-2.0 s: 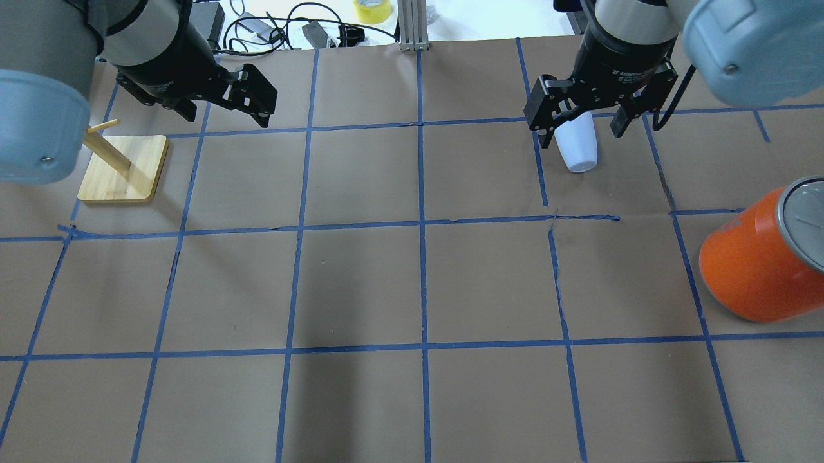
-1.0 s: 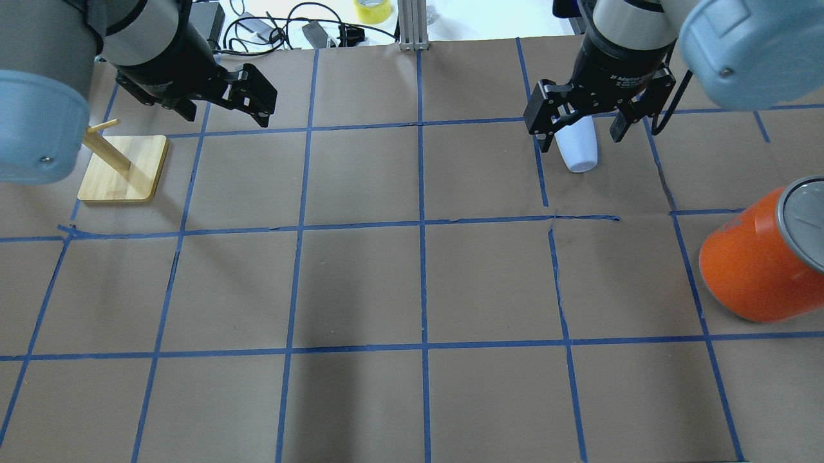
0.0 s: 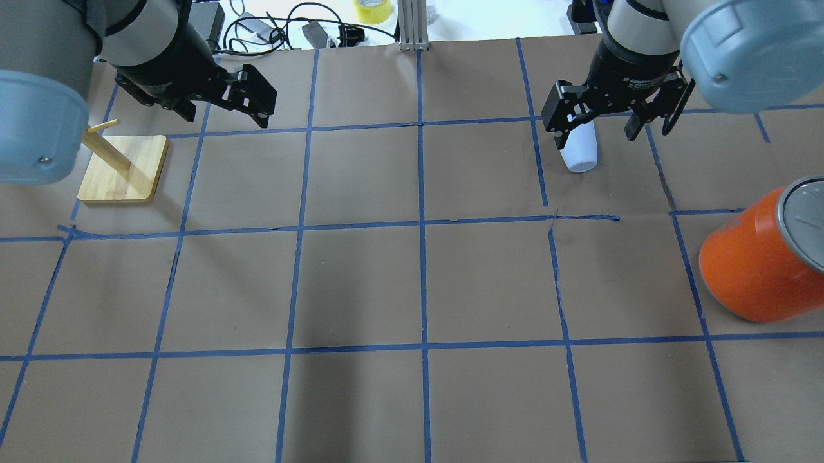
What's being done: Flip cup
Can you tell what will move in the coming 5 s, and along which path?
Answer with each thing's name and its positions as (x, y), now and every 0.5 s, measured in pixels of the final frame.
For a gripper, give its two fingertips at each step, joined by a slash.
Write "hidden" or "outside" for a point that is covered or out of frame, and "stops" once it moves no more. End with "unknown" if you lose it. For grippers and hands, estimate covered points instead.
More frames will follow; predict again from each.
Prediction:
pale blue cup: (575, 143) (575, 143) (575, 143) (575, 143) (575, 143) (577, 141) (561, 132) (483, 119) (413, 123) hidden hidden
robot's right gripper: (554, 138)/(617, 131) (567, 123)/(622, 118) (555, 123)/(602, 119) (549, 134)/(593, 131) (546, 141)/(589, 138) (554, 144)/(595, 142) (546, 134)/(580, 132) (467, 129)/(498, 112) (392, 168)/(409, 136) (366, 211)/(367, 175) (368, 221)/(365, 187)

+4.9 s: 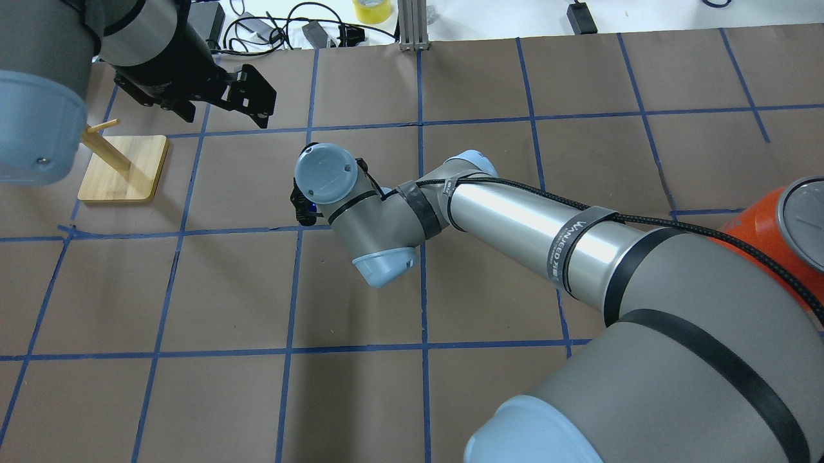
pale blue cup: hidden hidden hidden hidden hidden (363, 198) (365, 209) stops
robot's left gripper: (196, 116)/(262, 120) (196, 116)/(262, 120) (195, 115)/(261, 118) (196, 115)/(262, 118) (195, 114)/(261, 118) (195, 115)/(261, 118) (195, 115)/(261, 118) (195, 115)/(261, 119) (196, 125)/(260, 128) (236, 161)/(290, 158) (301, 191)/(343, 179)
robot's right gripper: (368, 219)/(365, 185) (369, 225)/(365, 192) (367, 225)/(362, 184) (369, 215)/(362, 173) (367, 202)/(360, 159) (416, 164)/(414, 118) (510, 133)/(522, 89) (574, 114)/(611, 81) (598, 116)/(659, 104) (604, 140)/(668, 132) (604, 138)/(672, 134)

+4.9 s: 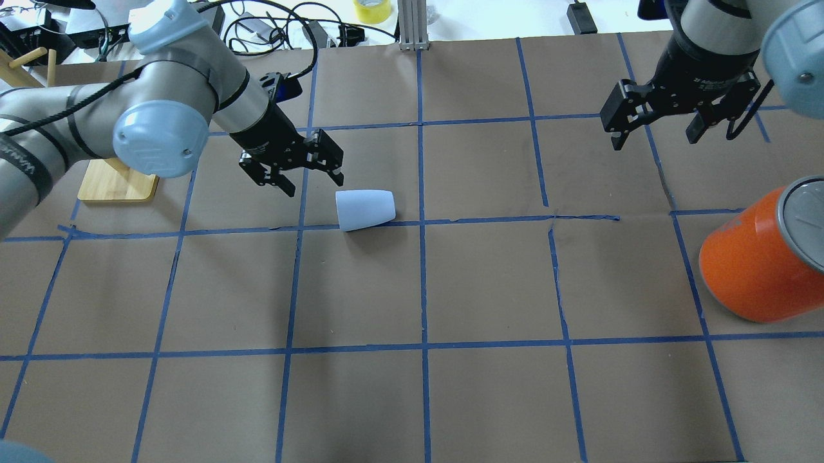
pale blue cup: (364, 210) (364, 210) (365, 209) (367, 207) (366, 187) (288, 144) (260, 138) (244, 141) stops
robot's left gripper: (292, 188)/(336, 178) (330, 199)/(367, 184) (333, 205)/(363, 190) (359, 196)/(367, 190) (367, 170)/(369, 168) (300, 129)/(302, 128) (249, 125)/(251, 125) (240, 135)/(244, 136) (207, 112)/(247, 119) (177, 90)/(232, 96) (165, 134)/(229, 133)
robot's right gripper: (608, 140)/(675, 133) (581, 142)/(649, 139) stops

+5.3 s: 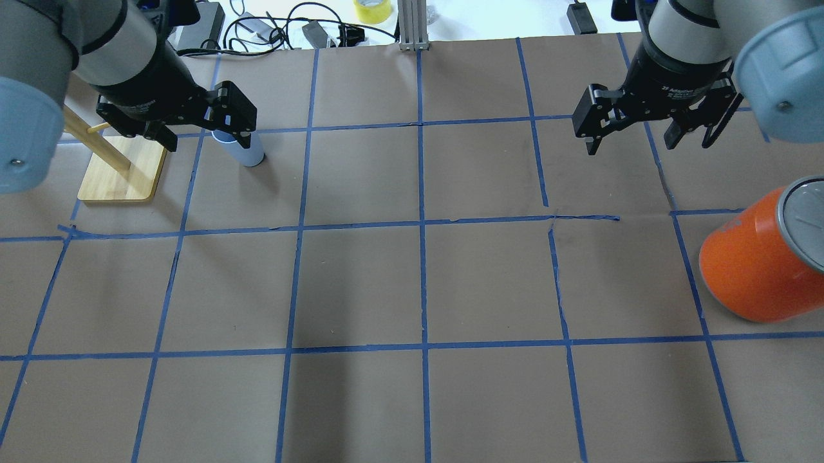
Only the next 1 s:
robot's left gripper: (179, 144)/(244, 140) (189, 150)/(257, 147) (194, 154)/(261, 148)

